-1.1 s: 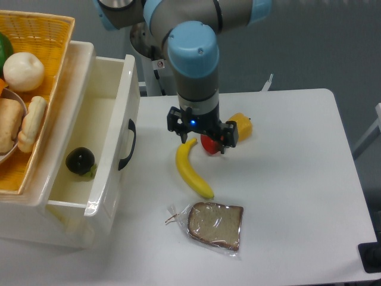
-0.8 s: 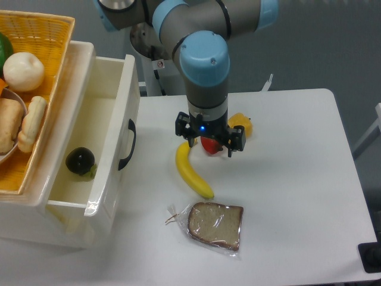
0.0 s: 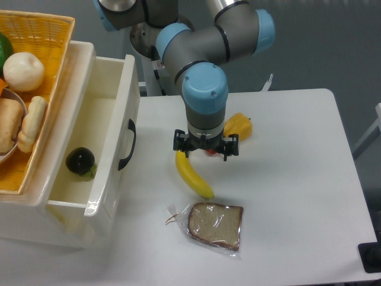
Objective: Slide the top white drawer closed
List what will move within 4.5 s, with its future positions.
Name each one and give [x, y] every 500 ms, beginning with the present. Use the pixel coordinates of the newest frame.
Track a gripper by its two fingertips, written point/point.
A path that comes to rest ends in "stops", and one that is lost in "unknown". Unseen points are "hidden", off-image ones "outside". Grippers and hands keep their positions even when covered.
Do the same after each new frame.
top white drawer: [98, 137] [98, 137] [98, 137] [95, 137] [89, 136] [81, 135] [76, 134] [73, 134] stops
dark round fruit: [80, 161] [80, 161] [80, 161] [78, 161] [71, 160] [61, 159] hidden hidden hidden hidden
gripper: [224, 157]/[189, 154] [200, 162]/[166, 158] [186, 163]/[152, 157] [178, 163]/[144, 157] [171, 163]/[138, 156] [160, 163]/[126, 154] [156, 162]/[122, 153] [152, 162]/[118, 153] [163, 163]/[129, 154] [240, 152]/[206, 141]

